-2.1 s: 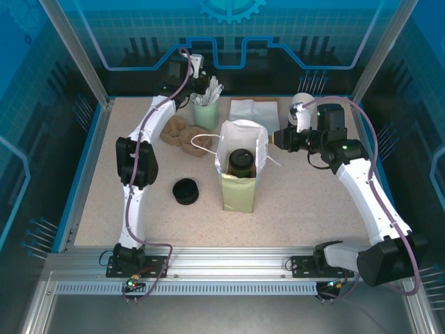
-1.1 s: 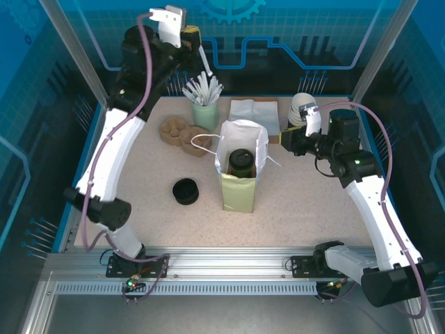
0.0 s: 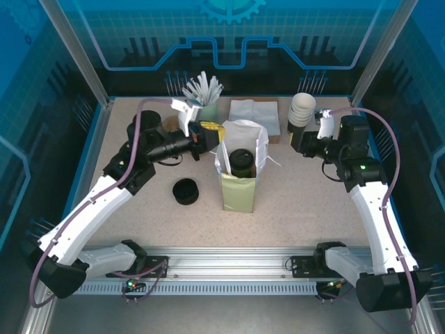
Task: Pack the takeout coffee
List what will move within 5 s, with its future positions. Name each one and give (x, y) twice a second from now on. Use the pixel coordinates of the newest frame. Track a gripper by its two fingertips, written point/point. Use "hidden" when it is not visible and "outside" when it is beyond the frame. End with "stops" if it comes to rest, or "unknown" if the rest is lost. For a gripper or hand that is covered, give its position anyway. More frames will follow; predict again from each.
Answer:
white paper napkin: (254, 117) (254, 117) (254, 117) (254, 117) (254, 117) (254, 117) (254, 117) (254, 117) (256, 107) (257, 97) (249, 93)
robot's left gripper: (223, 128)/(225, 130) (224, 139)/(231, 148) (190, 131)/(205, 136) (169, 139)/(182, 140) (168, 145)/(183, 146) (167, 146)/(183, 147) (167, 145)/(183, 146) (167, 145)/(183, 146) (167, 147)/(183, 148) (164, 147)/(181, 148) (163, 151)/(181, 152)
robot's right gripper: (291, 136)/(297, 135) (291, 136)/(296, 135) (276, 108)/(284, 109) (258, 96)/(268, 97) (252, 105)/(263, 105) (248, 114)/(261, 113) (248, 120)/(261, 119) (251, 120)/(258, 120) (254, 118)/(255, 118) (256, 99)/(256, 99) (259, 75)/(260, 75)

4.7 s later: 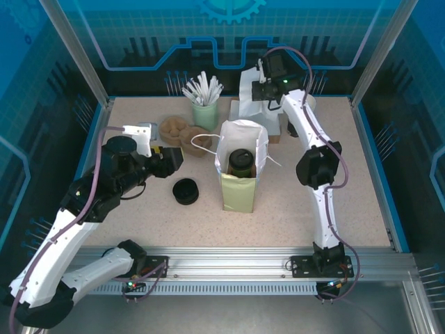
white paper napkin: (257, 93) (243, 94) (231, 102) (231, 132) (237, 142) (244, 149) (249, 152) stops
green paper bag with handles: (241, 166) (241, 166) (241, 166) (241, 166) (243, 166) (247, 166) (250, 167) stops
robot's left gripper: (163, 148)/(180, 150) (165, 153)/(183, 154) (182, 147)/(199, 148) (195, 143)/(210, 144) (194, 141)/(210, 142) (195, 142)/(211, 143) (195, 142)/(212, 143) (194, 142)/(212, 143) (194, 142)/(212, 143) (153, 144)/(177, 141) (126, 165)/(151, 157)
robot's right gripper: (258, 92)/(258, 92) (259, 68)/(259, 69) (229, 110)/(229, 110) (234, 130)/(234, 130) (238, 144)/(238, 144) (242, 156)/(242, 156) (250, 162)/(250, 162) (243, 153)/(251, 152) (247, 135)/(258, 133) (305, 146)/(323, 147) (312, 161)/(338, 167)

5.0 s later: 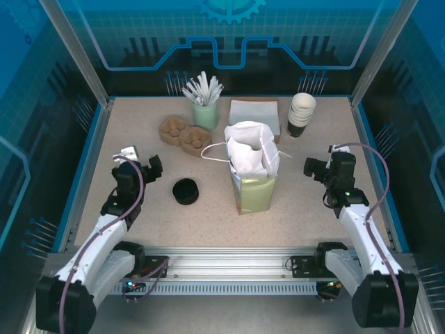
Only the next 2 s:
robot's left gripper: (126, 164)/(152, 157) (127, 170)/(150, 162) (134, 161)/(157, 156) (142, 158)/(165, 156) (142, 157)/(165, 156)
robot's right gripper: (312, 161)/(338, 167) (301, 157)/(324, 158) (294, 156)/(317, 155) (287, 159)/(309, 155) (287, 159)/(309, 155)

